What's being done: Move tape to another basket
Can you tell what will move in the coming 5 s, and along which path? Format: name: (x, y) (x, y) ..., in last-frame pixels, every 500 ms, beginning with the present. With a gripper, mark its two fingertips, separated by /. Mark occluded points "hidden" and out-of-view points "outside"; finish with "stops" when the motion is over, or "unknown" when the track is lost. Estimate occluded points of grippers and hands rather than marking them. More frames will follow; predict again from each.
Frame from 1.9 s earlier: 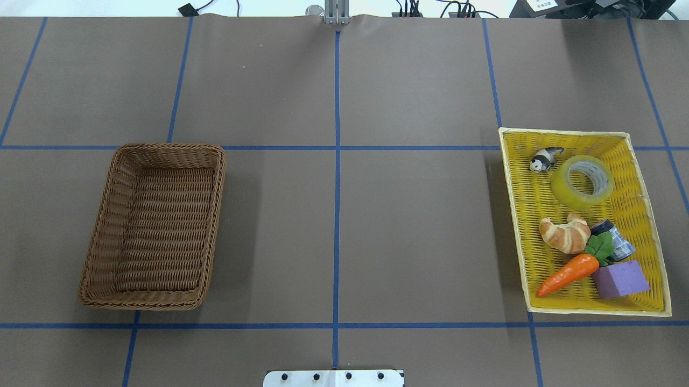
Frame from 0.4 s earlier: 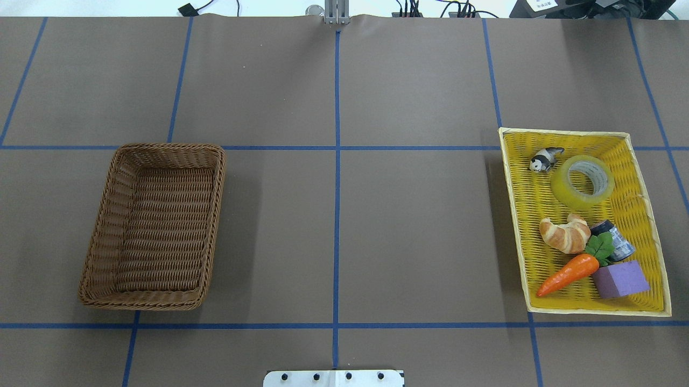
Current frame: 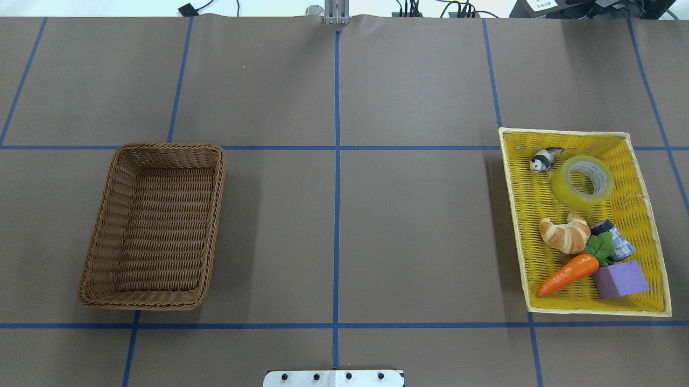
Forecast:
yellow tape roll: (582, 182) (582, 182) (582, 182) (582, 182) (582, 182) (582, 182) (582, 182) (582, 182) (583, 182) (586, 182) (583, 157)
robot's right gripper: outside outside (634, 95)/(672, 80) (591, 127)/(622, 110) (592, 144)/(619, 124) (589, 158)/(614, 138) (588, 173)/(613, 153) (591, 178)/(615, 159) (592, 180)/(614, 162) (597, 172)/(602, 167) (602, 147)/(608, 143)

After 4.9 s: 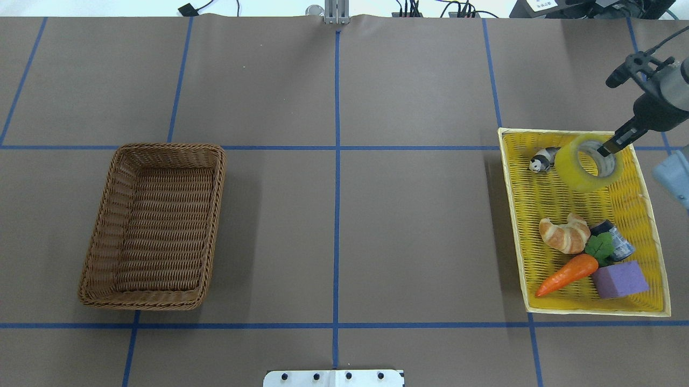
yellow tape roll: (588, 163) (557, 123) (518, 98) (478, 94) (438, 111) (391, 133) (356, 155) (342, 171) (328, 191) (318, 201) (312, 196)
robot's left gripper: outside outside outside outside/(21, 82) (102, 96)/(107, 54) (197, 115)/(182, 65) (259, 142)/(243, 90) (293, 166)/(280, 115) (306, 178)/(296, 127) (309, 179)/(300, 132) (313, 175)/(307, 143)
robot's right gripper: (600, 152)/(606, 147) (579, 114)/(586, 110) (532, 94)/(539, 93) (497, 97)/(503, 99) (459, 120)/(464, 124) (404, 144)/(407, 148) (372, 164)/(376, 167) (360, 180)/(364, 184) (345, 202)/(349, 205) (335, 210)/(340, 213) (332, 201)/(337, 206)

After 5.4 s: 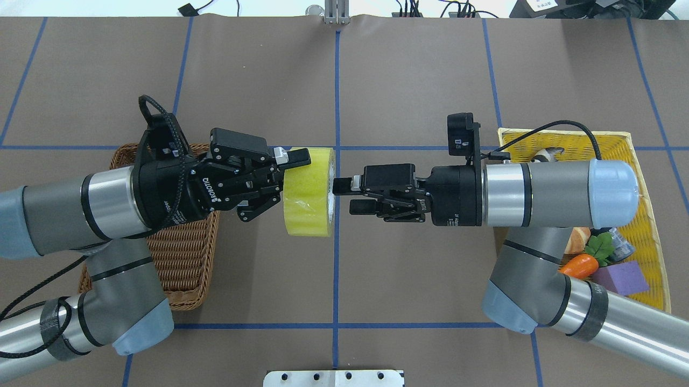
yellow tape roll: (309, 192) (292, 185) (258, 169) (211, 169) (176, 184) (149, 200) (154, 205) (174, 214) (181, 216) stops
robot's left gripper: (312, 169)/(310, 157) (298, 169)/(296, 158) (268, 150)/(271, 142) (220, 157)/(226, 151) (192, 175)/(200, 173) (170, 194)/(180, 193) (174, 203)/(183, 202) (170, 198)/(189, 197) (126, 192)/(167, 197) (4, 178)/(48, 188) outside
robot's right gripper: (334, 188)/(347, 204) (380, 149)/(397, 171) (456, 88)/(480, 105) (518, 48)/(552, 54) (569, 84)/(614, 70) (578, 114)/(622, 98) (577, 118)/(620, 101) (573, 123)/(615, 108) (597, 113)/(638, 101) (668, 112)/outside outside

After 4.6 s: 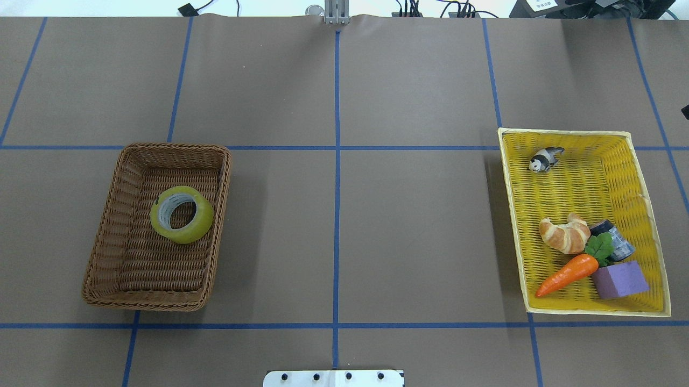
robot's left gripper: outside/(6, 180) outside outside outside outside outside outside outside (66, 179)/(98, 188) (41, 164)/(72, 174) outside
robot's right gripper: (683, 116)/outside outside outside outside outside outside outside (681, 150)/outside (673, 141)/outside (680, 141)/outside outside

